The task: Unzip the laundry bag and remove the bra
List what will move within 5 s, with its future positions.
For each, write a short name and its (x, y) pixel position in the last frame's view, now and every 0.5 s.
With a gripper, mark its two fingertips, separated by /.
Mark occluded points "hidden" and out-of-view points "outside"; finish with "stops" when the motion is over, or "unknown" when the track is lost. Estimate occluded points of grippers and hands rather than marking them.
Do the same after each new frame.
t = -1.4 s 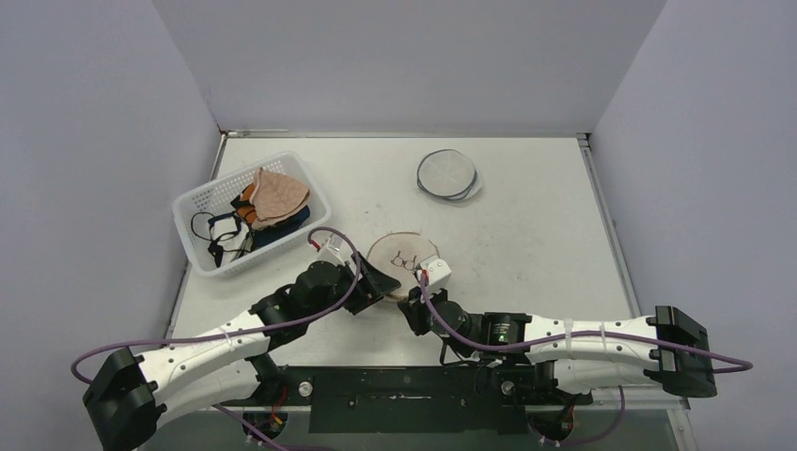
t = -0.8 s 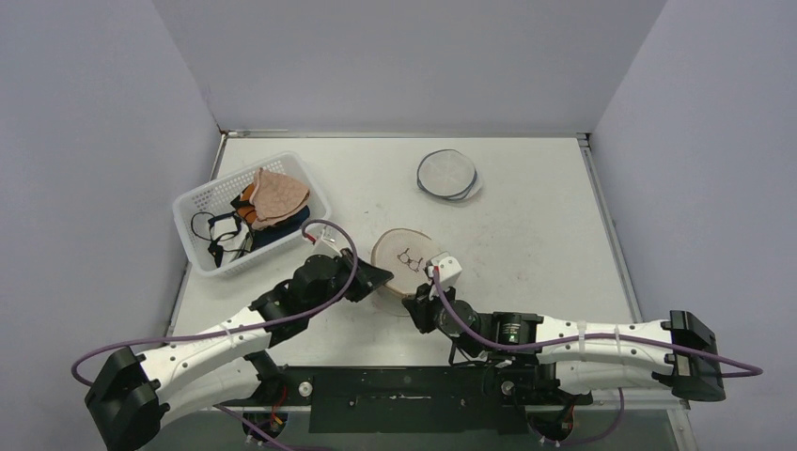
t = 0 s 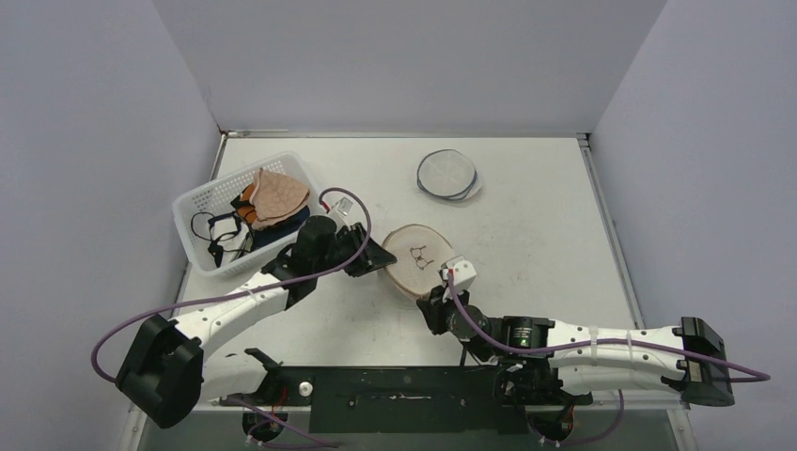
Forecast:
robot's left gripper: (389, 261)/(395, 258) (368, 276)/(389, 267) (383, 280)/(397, 271) (389, 270)/(390, 268) (383, 264)/(385, 263) (378, 267)/(397, 253) (389, 292)/(407, 280) (389, 276)/(395, 270) (389, 270)/(390, 268) (386, 271)/(387, 270) (385, 275)/(386, 274)
robot's right gripper: (418, 301)/(422, 299) (408, 299)/(412, 297) (399, 295)/(403, 293) (404, 293)/(407, 292) (416, 291)/(420, 289) (422, 289)/(426, 288) (406, 294)/(410, 292) (399, 295)/(403, 293) (408, 292)/(412, 290) (425, 291)/(430, 290) (415, 297)/(446, 290)

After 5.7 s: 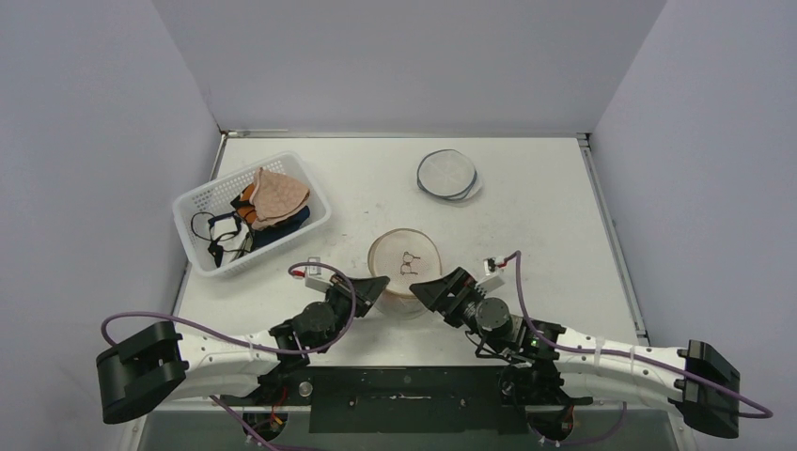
round white mesh laundry bag: (403, 272) (404, 271) (379, 275) (358, 281) (394, 309) (398, 306) (398, 306) (395, 306) (399, 303) (406, 302) (409, 301)
red bra: hidden hidden hidden (351, 285) hidden hidden hidden hidden (396, 308) hidden hidden
robot's left gripper: (386, 277)/(387, 276) (390, 278)/(391, 277) (356, 278)/(372, 269) (304, 273)/(324, 265) (322, 290)/(351, 288) (341, 297)/(368, 297) (354, 301)/(365, 301) (355, 308)/(362, 308) (354, 311)/(355, 311) (364, 310)/(366, 310) (379, 300)/(381, 300)
robot's right gripper: (412, 285)/(430, 298) (415, 283)/(419, 287) (418, 262)/(422, 262) (380, 279)/(383, 276) (420, 303)/(424, 299) (425, 299)/(443, 287) (427, 294)/(449, 283) (409, 306)/(431, 293) (424, 292)/(429, 290) (433, 289)/(455, 284) (400, 293)/(424, 282)

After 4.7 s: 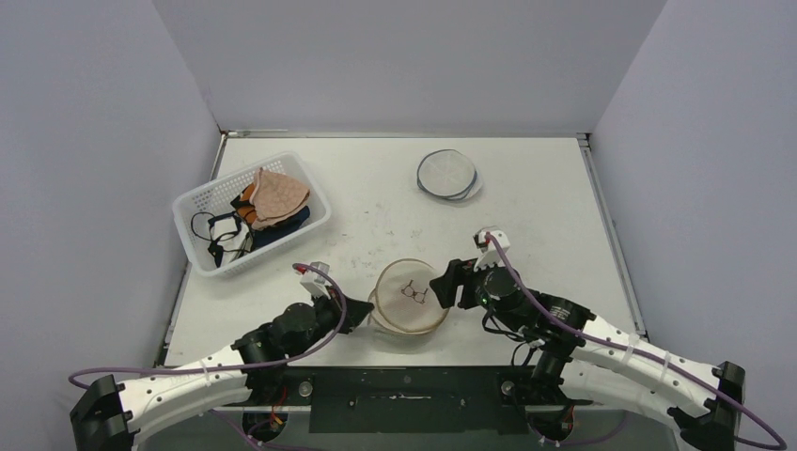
robot's left gripper: (371, 304)/(372, 304) (380, 301)/(381, 301) (361, 309)/(363, 309) (361, 311)/(363, 311) (363, 309)/(364, 309) (360, 311)/(361, 311) (363, 310)/(364, 309) (364, 295)/(365, 295) (355, 284)/(356, 284) stops
robot's right gripper: (431, 282)/(456, 276) (388, 303)/(412, 292) (366, 304)/(393, 294) (365, 305)/(390, 296) (373, 306)/(382, 302) (389, 301)/(392, 300) (392, 294)/(395, 293) (408, 280)/(410, 279) (466, 263)/(477, 263) (433, 270)/(458, 263) (411, 287)/(437, 281)

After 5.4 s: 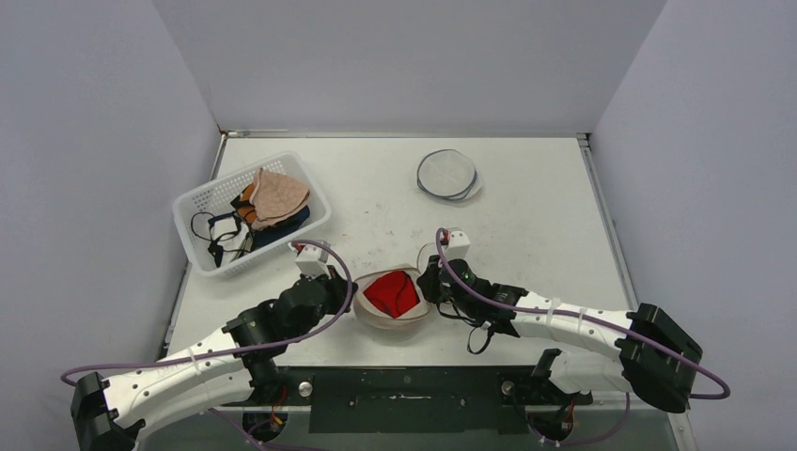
robot's left gripper: (354, 284)/(356, 284) (364, 254)/(366, 254) (366, 276)/(373, 276) (371, 291)/(392, 287) (373, 297)/(374, 297) (374, 296)/(375, 296) (378, 302)/(379, 302) (381, 304)/(382, 304) (381, 306)/(383, 306) (382, 292)/(384, 292) (376, 277)/(378, 277)
robot's right gripper: (419, 280)/(423, 279) (433, 276)/(436, 275) (442, 296)/(446, 295) (441, 298)/(444, 297) (439, 303)/(444, 302) (406, 293)/(430, 285) (403, 300)/(430, 294) (409, 297)/(437, 293) (415, 295)/(420, 294) stops

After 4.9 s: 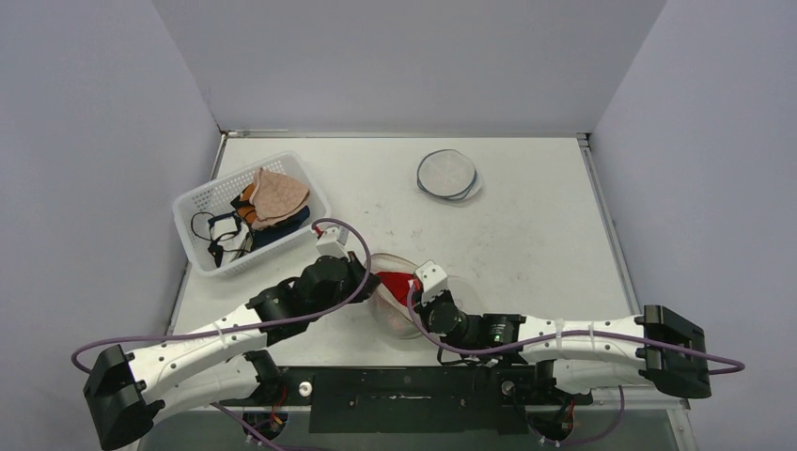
round white mesh laundry bag: (420, 299) (417, 300) (421, 313) (423, 314) (427, 318) (425, 318) (424, 323) (424, 330) stops
red bra: (400, 290) (396, 289) (407, 295) (406, 294) (402, 295) (401, 295) (399, 298) (397, 302) stops
robot's left gripper: (377, 278)/(378, 278) (370, 294)/(372, 294) stops
robot's right gripper: (414, 299)/(418, 296) (411, 292)/(415, 289) (426, 301)/(430, 299) (412, 297)/(441, 285) (412, 297)/(440, 286) (403, 292)/(433, 279) (408, 299)/(415, 296) (390, 316)/(397, 309) (388, 310)/(414, 290) (390, 300)/(415, 283) (398, 304)/(403, 300)

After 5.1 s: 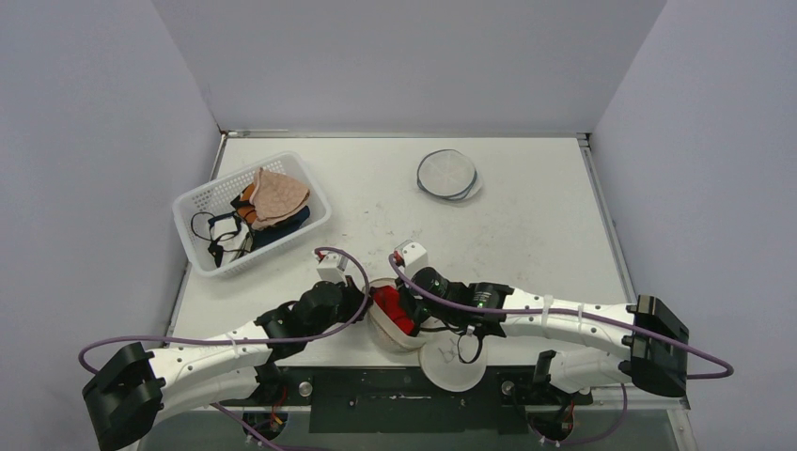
red bra: (396, 308) (397, 304) (398, 305) (400, 306) (401, 306) (400, 306) (402, 300) (403, 285) (398, 277) (391, 277) (387, 277)
robot's left gripper: (369, 298)/(371, 298) (369, 298)/(371, 298) (368, 299)/(370, 299) (368, 299)/(370, 299) (367, 299)/(369, 300) (366, 300)/(368, 300) (365, 298)/(367, 298) (346, 282)/(375, 278) (341, 265)/(359, 282) (367, 262)/(376, 296) (382, 276)/(384, 290)
robot's right gripper: (400, 303)/(403, 301) (406, 282)/(410, 279) (407, 291)/(414, 287) (410, 293)/(438, 282) (421, 302)/(450, 295) (407, 310)/(428, 306) (420, 295)/(424, 293) (429, 281)/(433, 279) (423, 272)/(425, 270) (416, 275)/(418, 273) (407, 276)/(409, 274)

